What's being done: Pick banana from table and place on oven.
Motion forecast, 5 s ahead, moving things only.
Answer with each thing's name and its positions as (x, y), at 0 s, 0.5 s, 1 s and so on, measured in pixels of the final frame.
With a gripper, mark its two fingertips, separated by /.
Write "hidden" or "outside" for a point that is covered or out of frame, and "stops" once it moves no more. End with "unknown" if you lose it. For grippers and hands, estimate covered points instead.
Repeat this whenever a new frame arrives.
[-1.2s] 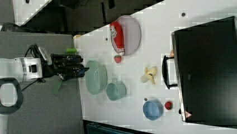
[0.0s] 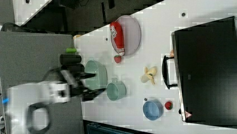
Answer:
plush peeled banana: (149, 75) (149, 75) (149, 75) (148, 75) (143, 74) (138, 72) (152, 76) (169, 80) (186, 85) (189, 79) (189, 73)
black robot gripper: (96, 75)/(106, 89) (117, 75)/(127, 88) (139, 74)/(147, 87) (145, 75)/(152, 83) (141, 74)/(146, 80) (135, 72)/(140, 77) (149, 76)/(154, 82) (165, 80)/(171, 87) (182, 84)/(188, 93) (184, 78)/(192, 88) (176, 71)/(186, 82)

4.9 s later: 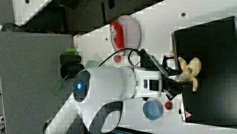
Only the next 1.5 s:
black robot gripper: (184, 72)/(193, 83) (153, 69)/(164, 81) (121, 67)/(133, 81) (67, 81)/(78, 95)

